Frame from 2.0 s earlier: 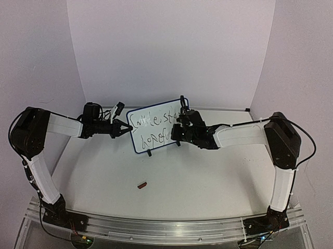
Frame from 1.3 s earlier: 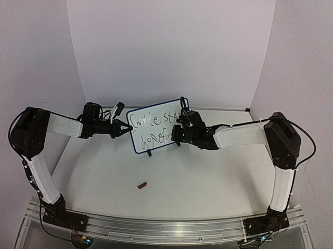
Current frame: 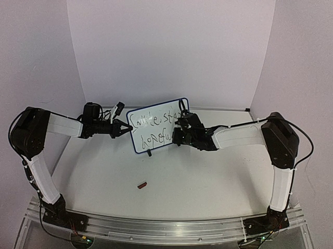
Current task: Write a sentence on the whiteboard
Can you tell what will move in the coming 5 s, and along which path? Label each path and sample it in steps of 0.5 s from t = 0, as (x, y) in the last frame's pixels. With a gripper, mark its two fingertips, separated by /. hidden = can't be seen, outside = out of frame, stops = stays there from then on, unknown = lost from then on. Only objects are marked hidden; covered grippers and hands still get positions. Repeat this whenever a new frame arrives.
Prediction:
white marker pen: (175, 136) (182, 129) (182, 125) (179, 125) (178, 128) (178, 132) (178, 136) (182, 135) stops
right gripper: (173, 138)/(173, 135) (180, 131)/(180, 127) (180, 126)/(181, 123) (177, 126)/(177, 123) (176, 130)/(177, 126) (177, 134)/(177, 131) (177, 138)/(177, 134) (180, 136)/(181, 133) stops

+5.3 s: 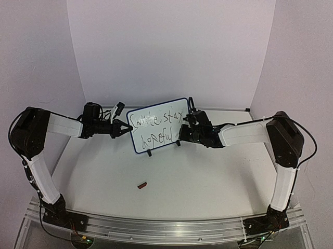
white marker pen: (181, 133) (181, 133) (186, 135) (194, 128) (196, 125) (193, 127) (190, 129) (189, 131) (189, 131) (189, 132) (190, 134)
left gripper: (133, 129)/(132, 127) (133, 129)/(132, 127) (132, 131)/(131, 129) (131, 134)/(130, 132) (126, 131)/(125, 129) (132, 151)/(132, 148) (138, 174)/(137, 170) (141, 184)/(140, 180) (142, 188)/(140, 183) (143, 188)/(140, 184) (145, 186)/(143, 184)
right gripper: (179, 135)/(180, 132) (179, 135)/(180, 132) (184, 136)/(185, 133) (191, 129)/(191, 126) (195, 124)/(195, 122) (194, 125)/(194, 122) (191, 127)/(192, 125) (190, 129)/(190, 127) (190, 130)/(190, 128) stops

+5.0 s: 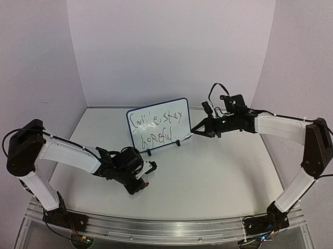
white marker pen: (190, 134) (182, 145) (179, 149) (176, 153) (173, 157) (172, 158) stops
red marker cap: (145, 185) (155, 173) (156, 172) (157, 170) (159, 169) stops
left gripper: (145, 186)/(143, 184) (155, 175)/(153, 173) (156, 174)/(154, 172) (157, 173)/(155, 171) (158, 172)/(157, 170) stops
right gripper: (191, 132)/(191, 130) (185, 142)/(184, 140) (182, 145)/(181, 143) (179, 148)/(178, 146) (177, 151)/(176, 149) (176, 152)/(175, 150) (176, 153)/(175, 150) (175, 153)/(174, 151) (173, 155)/(172, 153) (170, 158)/(169, 156) (170, 159)/(169, 157)

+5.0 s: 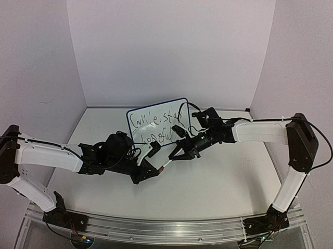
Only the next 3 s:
white marker pen: (171, 160) (170, 159) (176, 158) (183, 156) (188, 156) (190, 161) (193, 163)
red marker cap: (160, 170) (159, 169) (165, 167) (173, 164) (178, 163) (180, 166) (182, 168)
left gripper: (159, 174)/(158, 172) (158, 173)/(157, 171) (155, 160)/(155, 158) (152, 145)/(152, 142) (136, 134)/(135, 132) (122, 128)/(121, 126) (99, 124)/(96, 118)
right gripper: (170, 159)/(169, 157) (169, 159)/(168, 157) (175, 157)/(174, 155) (182, 155)/(181, 153) (188, 155)/(187, 153) (201, 153)/(196, 151) (224, 144)/(219, 139)

